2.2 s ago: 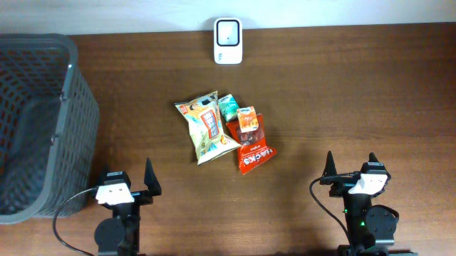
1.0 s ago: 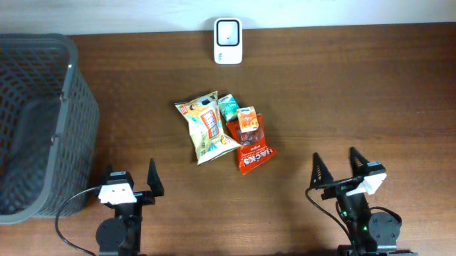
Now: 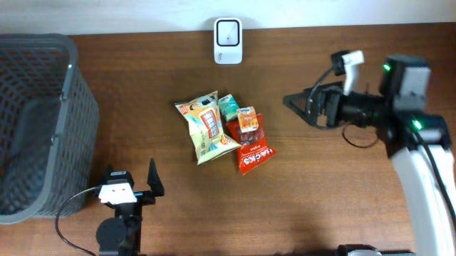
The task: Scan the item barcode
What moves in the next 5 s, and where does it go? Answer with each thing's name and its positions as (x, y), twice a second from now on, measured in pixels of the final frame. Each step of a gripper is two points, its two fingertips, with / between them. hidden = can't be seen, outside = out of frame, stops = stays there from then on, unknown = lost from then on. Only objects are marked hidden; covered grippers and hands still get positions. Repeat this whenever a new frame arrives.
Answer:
small orange tissue packet: (247, 119) (247, 119) (248, 119) (247, 121) hidden hidden (278, 116) (293, 128) (294, 130) stops
robot's right gripper: (281, 100)/(299, 94) (252, 111)/(272, 110) (252, 116)/(262, 116) (247, 119)/(256, 119) (265, 107)/(265, 107) (284, 102)/(284, 102) (286, 105)/(287, 105) (292, 110)/(301, 111) (295, 99)/(313, 100) (292, 118)/(302, 117) (285, 132)/(297, 130)

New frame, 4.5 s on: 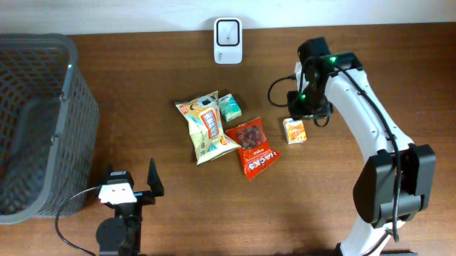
small orange tissue packet: (294, 130) (295, 131) (294, 130) (273, 109) (251, 87) (244, 66) (237, 44) (232, 30) (231, 30) (228, 25) (229, 20)
robot's right gripper: (292, 118)/(302, 117) (285, 132)/(297, 130) (291, 132)/(295, 131) (263, 103)/(263, 103) (252, 84)/(252, 84) (251, 76)/(251, 76) (240, 62)/(240, 62) (227, 27)/(227, 27) (229, 32)/(229, 32) (230, 32)/(230, 32) (227, 24)/(227, 24)

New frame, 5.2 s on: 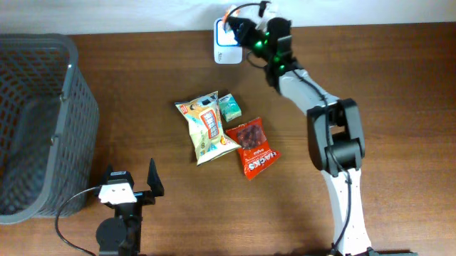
small orange tissue packet: (231, 18) (350, 32) hidden hidden hidden hidden hidden hidden hidden hidden hidden
robot's right gripper: (233, 21)/(233, 21) (363, 27)/(363, 27) outside outside (450, 94)/outside (268, 89)/(291, 87) (212, 113)/(230, 104) (214, 132)/(231, 126) (219, 123)/(219, 123) (235, 110)/(235, 110) (231, 108)/(239, 107)

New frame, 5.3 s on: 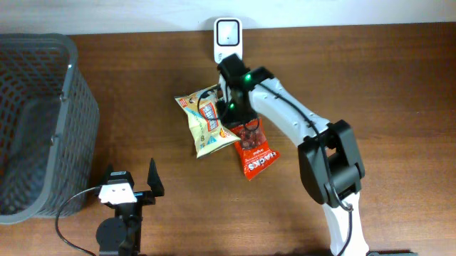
small teal tissue packet: hidden (232, 107) (232, 107) (257, 106) (269, 104) (271, 105) (272, 106) (272, 107) (271, 107) (300, 97) hidden
robot's right gripper: (222, 125)/(228, 123) (229, 101)/(247, 97) (233, 101)/(243, 100) (259, 102)/(259, 102) (269, 103)/(289, 103) (272, 105)/(273, 105) (291, 92)/(292, 91) (286, 94)/(294, 95) (273, 107)/(275, 107) (304, 95)/(304, 95) (279, 104)/(284, 103)

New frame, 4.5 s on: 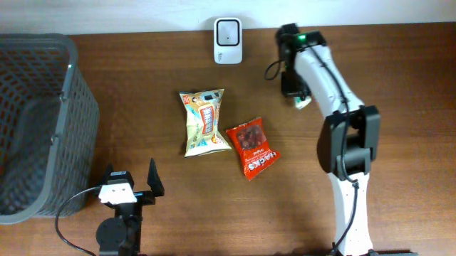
small teal tissue packet: (300, 97) hidden (266, 112) (267, 112) (267, 110) (247, 66) (241, 27) (277, 35) (325, 52) (418, 107) (453, 132)
robot's right gripper: (304, 95)/(304, 95) (279, 104)/(284, 103) (247, 108)/(263, 104) (259, 104)/(270, 100) (262, 111)/(266, 108) (241, 76)/(241, 76) (218, 17)/(218, 17) (223, 31)/(223, 31) (351, 45)/(351, 45) (449, 105)/(449, 105) outside

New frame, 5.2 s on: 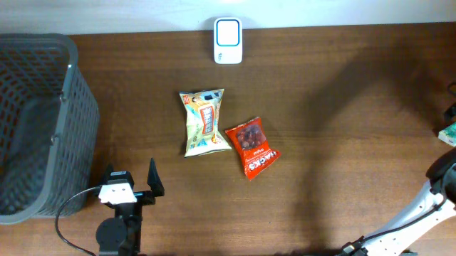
yellow snack bag: (204, 123) (204, 123) (204, 123) (204, 123) (204, 123) (204, 123) (204, 122) (210, 116) (222, 99) (223, 101) (225, 105)
robot's right gripper: (445, 120)/outside (438, 139)/(441, 141) (446, 135)/(449, 138) (437, 102)/(441, 107) (319, 81)/(332, 87) (217, 103)/(240, 102) (201, 130)/(219, 126) (212, 104)/(213, 104) (223, 80)/(223, 81) (231, 89)/(231, 89) (232, 104)/(232, 104)

